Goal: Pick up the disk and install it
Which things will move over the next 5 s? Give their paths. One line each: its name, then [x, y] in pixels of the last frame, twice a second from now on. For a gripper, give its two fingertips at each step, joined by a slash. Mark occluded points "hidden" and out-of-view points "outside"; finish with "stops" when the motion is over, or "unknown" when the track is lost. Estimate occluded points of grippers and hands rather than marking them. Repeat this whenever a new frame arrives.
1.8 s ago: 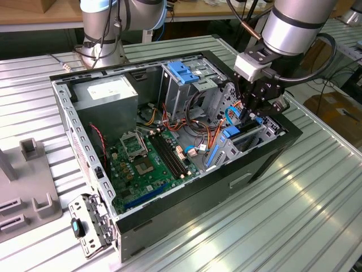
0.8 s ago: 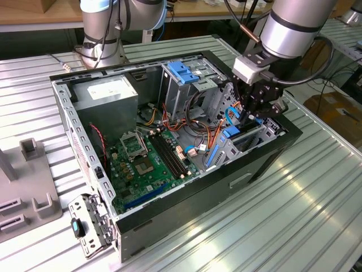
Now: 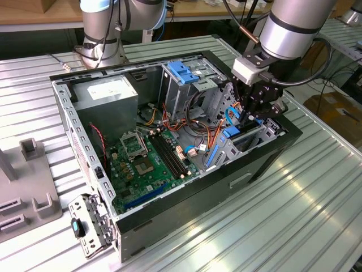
gripper: [243, 120]/[245, 122] [241, 118]/[247, 124] [240, 116]/[250, 125] [242, 112]/[252, 121] [244, 109]/[254, 118] [245, 108]/[255, 117] [248, 107]/[258, 116] stops

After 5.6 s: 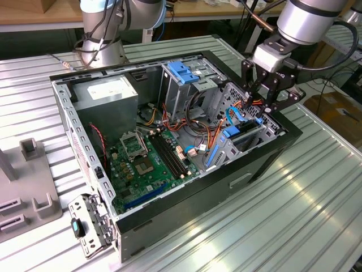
gripper: [249, 106]/[261, 114] [250, 105]/[262, 113] [251, 104]/[262, 112] [251, 103]/[263, 111] [255, 100]/[267, 107] [256, 99]/[268, 106] [257, 99]/[269, 105] [257, 99]/[270, 105] stops

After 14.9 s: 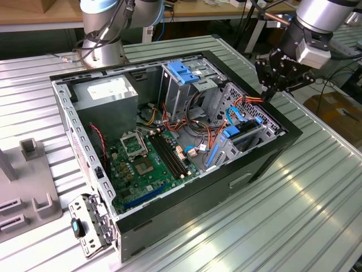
gripper: [265, 97]/[267, 98] [265, 97]/[268, 98] [265, 97]/[268, 98] [265, 97]/[268, 99] [265, 98]/[268, 99] [266, 98]/[268, 99] [266, 98]/[268, 100] [261, 100]/[263, 102] stops

